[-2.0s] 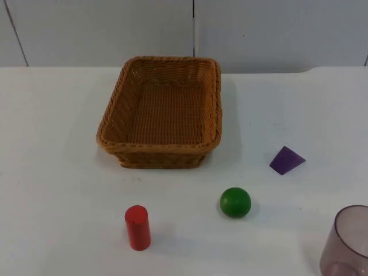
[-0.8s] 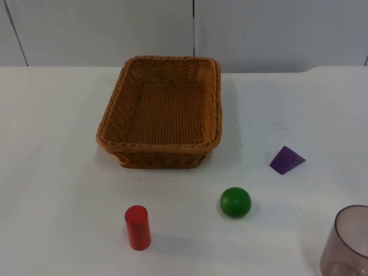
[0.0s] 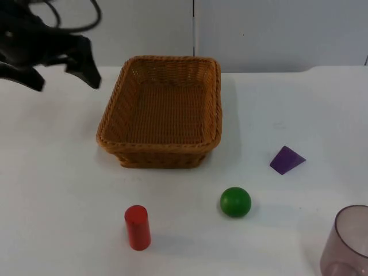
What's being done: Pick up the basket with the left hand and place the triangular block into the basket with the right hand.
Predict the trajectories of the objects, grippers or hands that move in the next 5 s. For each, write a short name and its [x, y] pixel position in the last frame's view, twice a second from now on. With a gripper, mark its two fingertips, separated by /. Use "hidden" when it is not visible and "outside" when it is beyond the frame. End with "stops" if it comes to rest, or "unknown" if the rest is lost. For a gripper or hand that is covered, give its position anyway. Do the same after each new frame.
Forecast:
brown wicker basket: [162, 112] [162, 112] [160, 88] [142, 64] [108, 93] [73, 123] [59, 136] stops
purple triangular block: [287, 160] [287, 160] [287, 160] [287, 160] [287, 160] [287, 160] [287, 160] [287, 160] [287, 160] [289, 141] [297, 94]
robot's left gripper: [54, 90]/[98, 88] [108, 123]/[141, 121] [123, 120]/[128, 120] [94, 76]/[100, 74] [6, 143]/[13, 140] outside outside stops
robot's right gripper: outside outside outside outside outside outside outside [325, 117]/[320, 90] [304, 168]/[287, 142] [296, 165]/[289, 154] [307, 93]/[314, 85]

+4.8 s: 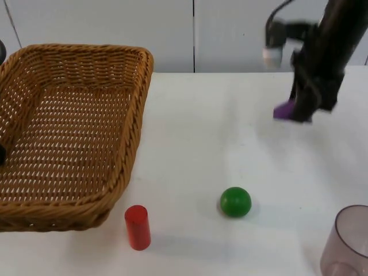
brown wicker basket: [59, 137] [59, 137] [59, 137] [59, 137] [59, 137] [59, 132] [59, 126] [60, 121] [117, 79] [158, 105] [160, 115]
purple triangular block: [292, 112] [305, 67] [296, 34] [202, 51] [108, 68] [107, 75] [105, 82] [104, 90] [155, 61] [187, 89] [187, 100]
robot's left gripper: outside outside outside outside outside outside outside outside [93, 99]/[98, 96] [117, 127]/[129, 123] [68, 78]/[110, 68]
robot's right gripper: [300, 113]/[300, 103] [309, 90]/[321, 86] [303, 18]/[317, 12] [215, 20]/[229, 12] [101, 66]/[116, 57] [87, 80]/[114, 65] outside outside outside outside outside

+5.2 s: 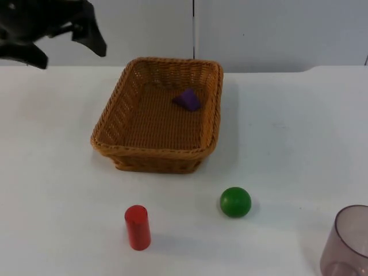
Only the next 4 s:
robot's left gripper: [43, 57]/[91, 47] outside outside outside outside outside stops

